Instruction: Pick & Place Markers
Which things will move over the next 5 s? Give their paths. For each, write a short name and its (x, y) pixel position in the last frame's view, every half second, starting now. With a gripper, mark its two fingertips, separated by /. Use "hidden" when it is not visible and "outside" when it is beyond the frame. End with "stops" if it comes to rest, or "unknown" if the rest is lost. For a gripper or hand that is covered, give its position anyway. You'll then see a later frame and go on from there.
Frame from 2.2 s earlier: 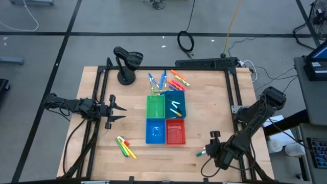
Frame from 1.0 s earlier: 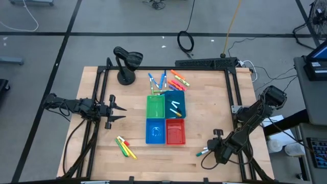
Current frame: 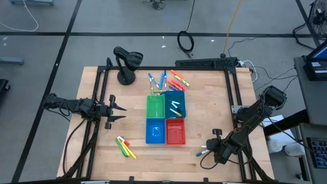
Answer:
white marker with pink cap: (208, 147) (201, 145) (194, 148) (184, 145) (176, 125) (175, 110) stops
robot's right gripper: (210, 144)/(210, 143) (202, 146)/(202, 145) (194, 150)/(193, 149) (182, 148)/(181, 147) (173, 125)/(173, 124) (175, 108)/(175, 107) (177, 108)/(177, 107) (176, 108)/(177, 107) (175, 108)/(176, 106) (180, 147)/(177, 141) (198, 159)/(196, 152)

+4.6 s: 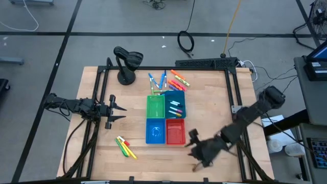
white marker with teal cap: hidden (203, 152) (203, 152) (202, 152) (202, 152) (201, 153) (198, 153) (192, 155) (183, 143) (177, 121) (176, 108)
robot's right gripper: (188, 155)/(185, 148) (200, 156)/(198, 150) (202, 156)/(200, 150) (202, 152)/(202, 151) (202, 151)/(201, 150) (202, 151)/(201, 150) (195, 158)/(195, 157) (188, 157)/(188, 156) (178, 150)/(177, 149) (167, 112)/(167, 111) (169, 103)/(169, 99)

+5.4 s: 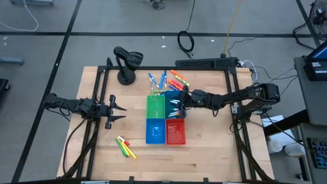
robot's left gripper: (127, 111)/(126, 117) (127, 111)/(126, 117) (127, 111)/(126, 117) (127, 111)/(126, 117) (126, 118)/(124, 124) (124, 114)/(121, 120) (125, 111)/(123, 116) (130, 113)/(129, 119) (130, 134)/(128, 140) (120, 133)/(118, 138) (122, 134)/(119, 139)
robot's right gripper: (169, 103)/(170, 99) (169, 103)/(169, 99) (168, 103)/(169, 98) (170, 114)/(170, 109) (182, 130)/(181, 125) (185, 129)/(184, 124) (182, 117)/(182, 112) stops

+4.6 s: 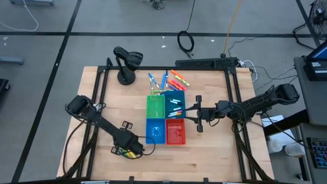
white marker with red cap: hidden hidden hidden hidden hidden hidden (150, 108) (154, 109) (157, 112) (160, 115) (164, 113)
robot's left gripper: (120, 134)/(118, 139) (123, 134)/(121, 139) (126, 134)/(124, 139) (127, 135)/(126, 137) (131, 128)/(131, 129) (153, 118)/(153, 120) (158, 107)/(158, 109) (160, 110)/(159, 111) (167, 114)/(167, 116) (167, 116)/(167, 117) (167, 112)/(167, 115)
robot's right gripper: (182, 116)/(182, 111) (182, 116)/(182, 111) (182, 116)/(182, 111) (182, 116)/(182, 111) (182, 116)/(182, 111) (181, 112)/(182, 107) (176, 109)/(177, 103) (159, 115)/(160, 104) (159, 121)/(158, 112) (159, 121)/(159, 117) (161, 118)/(161, 117)

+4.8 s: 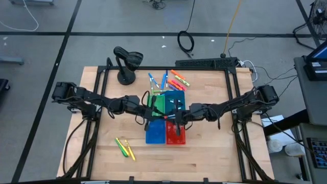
white marker with red cap: (161, 116) (170, 110) (175, 105) (176, 102) (176, 101) (174, 102) stops
robot's left gripper: (167, 116)/(167, 117) (165, 105)/(166, 114) (149, 99)/(150, 108) (146, 96)/(147, 103) (146, 97)/(147, 103) (142, 121)/(140, 127) (127, 144)/(124, 150) (121, 147)/(118, 153) (120, 147)/(117, 153) (126, 146)/(124, 152) (123, 148)/(122, 154)
robot's right gripper: (160, 119)/(160, 118) (161, 115)/(162, 114) (168, 102)/(169, 101) (171, 101)/(171, 99) stops

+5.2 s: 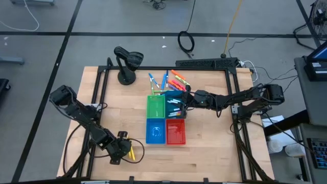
green marker: hidden (119, 148) (119, 147) (124, 141) (140, 125) (148, 122) (154, 122) (157, 123) (157, 124) (159, 119) (163, 117)
robot's left gripper: (122, 149)/(120, 155) (118, 147)/(116, 153) (118, 148)/(118, 149) (126, 143)/(126, 144) (145, 121)/(145, 123) (153, 115)/(153, 117) (159, 121)/(158, 123) (161, 123)/(160, 125) (160, 124)/(159, 126) (162, 117)/(161, 120) (162, 109)/(162, 117)
robot's right gripper: (170, 102)/(171, 97) (170, 102)/(171, 97) (170, 102)/(171, 97) (170, 102)/(171, 97) (170, 102)/(171, 97) (170, 103)/(171, 97) (164, 118)/(164, 111) (156, 126)/(156, 118) (156, 126)/(156, 125) (160, 124)/(160, 124) (164, 122)/(164, 121)

